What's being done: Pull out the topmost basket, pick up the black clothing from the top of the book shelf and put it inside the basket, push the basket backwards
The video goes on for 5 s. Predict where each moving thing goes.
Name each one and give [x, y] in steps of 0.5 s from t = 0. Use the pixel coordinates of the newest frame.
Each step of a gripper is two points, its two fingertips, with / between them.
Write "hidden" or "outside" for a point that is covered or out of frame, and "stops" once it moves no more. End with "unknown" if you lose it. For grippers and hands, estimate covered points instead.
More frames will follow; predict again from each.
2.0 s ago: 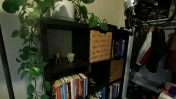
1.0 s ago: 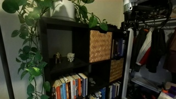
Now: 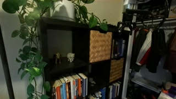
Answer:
gripper: [130, 35]/[120, 35] [119, 38]/[109, 36] [115, 37]/[107, 34] [112, 37]/[105, 33] [110, 37]/[104, 33] [109, 38]/[103, 33] [108, 39]/[102, 34] [108, 38]/[102, 34] [110, 38]/[102, 34] [110, 37]/[104, 34] [109, 35]/[106, 34]

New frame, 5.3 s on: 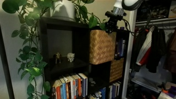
gripper: [108, 34]/[107, 33] [110, 34]/[109, 34] [112, 34]/[110, 33] [114, 33]/[107, 31] [119, 28]/[109, 27] [120, 27]/[111, 26] [121, 26]/[112, 26] [122, 24]/[114, 22] [118, 24]/[111, 22] [115, 26]/[108, 24] [113, 27]/[106, 27]

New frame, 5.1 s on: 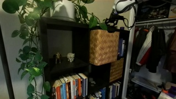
gripper: [113, 27]/[106, 27] [111, 28]/[107, 27] [110, 25]/[109, 25] [110, 22]/[110, 21] [109, 23]/[109, 23] [108, 28]/[107, 28] [111, 25]/[106, 23] [115, 21]/[108, 19] [114, 23]/[108, 21] [114, 24]/[108, 24] [113, 26]/[107, 26]

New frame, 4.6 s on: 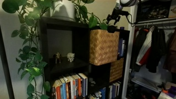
gripper: [114, 25]/[108, 24] [113, 27]/[107, 26] [110, 27]/[107, 27] [109, 26]/[108, 25] [110, 25]/[110, 25] [109, 30]/[109, 29] [110, 31]/[108, 30] [111, 27]/[106, 25] [113, 26]/[107, 25] [116, 27]/[110, 26] [120, 24]/[113, 23]

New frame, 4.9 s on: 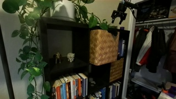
gripper: [119, 24]/[113, 23] [120, 26]/[113, 25] [119, 30]/[111, 29] [116, 33]/[109, 31] [115, 33]/[111, 33] [113, 30]/[112, 30] [108, 32]/[107, 32] [110, 31]/[106, 31] [114, 27]/[106, 26] [117, 28]/[110, 27] [117, 35]/[114, 35]

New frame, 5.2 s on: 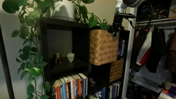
gripper: [115, 37]/[114, 36] [111, 38]/[111, 38] [109, 38]/[109, 38] [108, 38]/[107, 38] [107, 39]/[107, 38] [107, 38]/[107, 38] [110, 38]/[107, 38] [111, 38]/[107, 38] [111, 38]/[107, 38] [113, 35]/[105, 34] [110, 37]/[106, 36]

